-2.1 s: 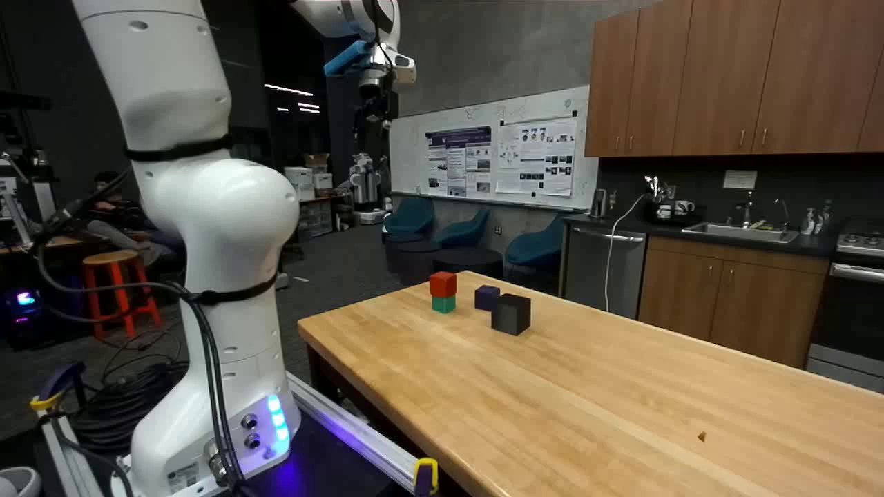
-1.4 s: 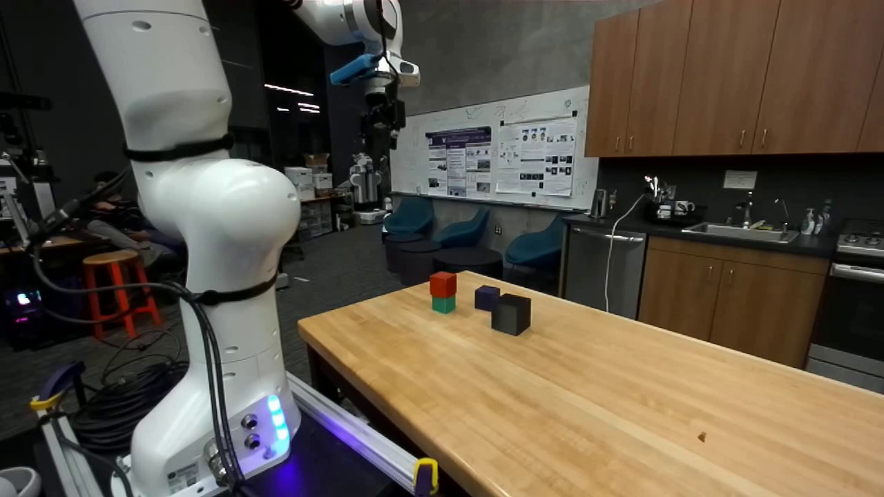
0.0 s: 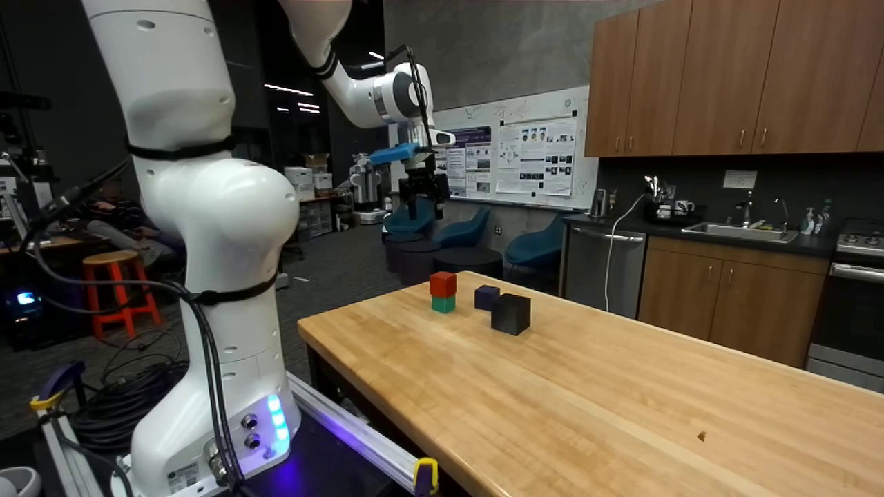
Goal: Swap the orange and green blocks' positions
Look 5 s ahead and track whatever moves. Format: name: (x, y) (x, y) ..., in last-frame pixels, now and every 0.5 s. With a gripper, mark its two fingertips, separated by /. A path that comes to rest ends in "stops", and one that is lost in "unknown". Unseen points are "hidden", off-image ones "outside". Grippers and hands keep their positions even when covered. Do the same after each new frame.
orange block: (442, 284) (442, 284) (442, 284) (442, 284) (442, 284) (442, 284) (439, 275) (439, 271) (437, 287) (439, 296) (441, 309)
gripper: (439, 221)/(415, 220) (441, 240)/(417, 238) (446, 256)/(421, 253) (447, 271)/(422, 267) (453, 277)/(428, 273) (453, 285)/(433, 282) (448, 276)/(433, 273) (448, 271)/(433, 268) (444, 290)/(430, 287) (447, 298)/(433, 294) (452, 301)/(433, 295)

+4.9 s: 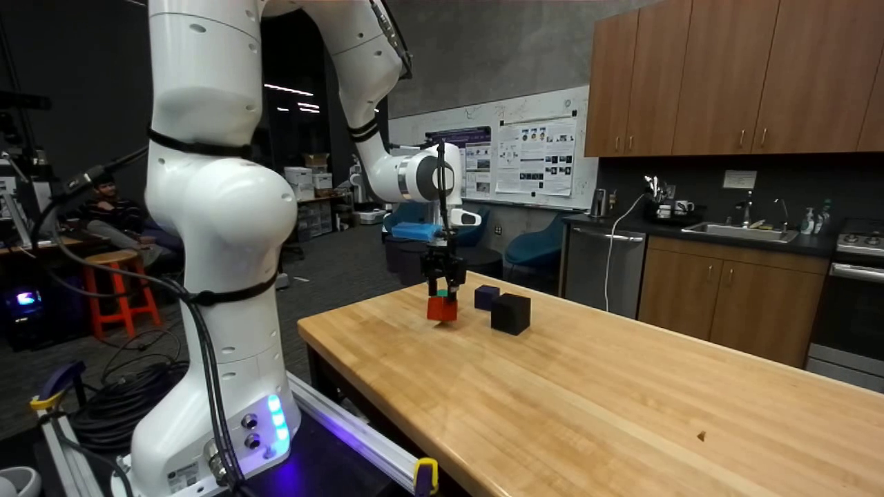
green block: (443, 301) (443, 301) (443, 301) (443, 301) (443, 300) (442, 290) (441, 281) (438, 276) (431, 278) (431, 284) (432, 292)
gripper: (451, 302)/(434, 296) (454, 284)/(431, 278) (450, 277)/(426, 272) (453, 288)/(429, 282) (459, 293)/(435, 287) (453, 298)/(439, 295) (452, 286)/(440, 283) (449, 269)/(436, 266) (441, 273)/(427, 270) (444, 283)/(429, 280) (445, 290)/(430, 287)

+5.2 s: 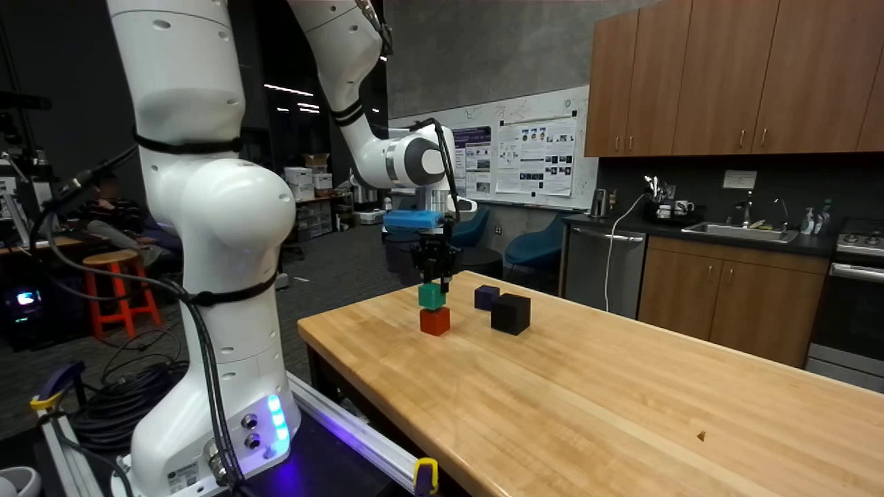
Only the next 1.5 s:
gripper: (444, 293)/(429, 290) (451, 289)/(428, 284) (457, 260)/(428, 257) (443, 222)/(414, 221)

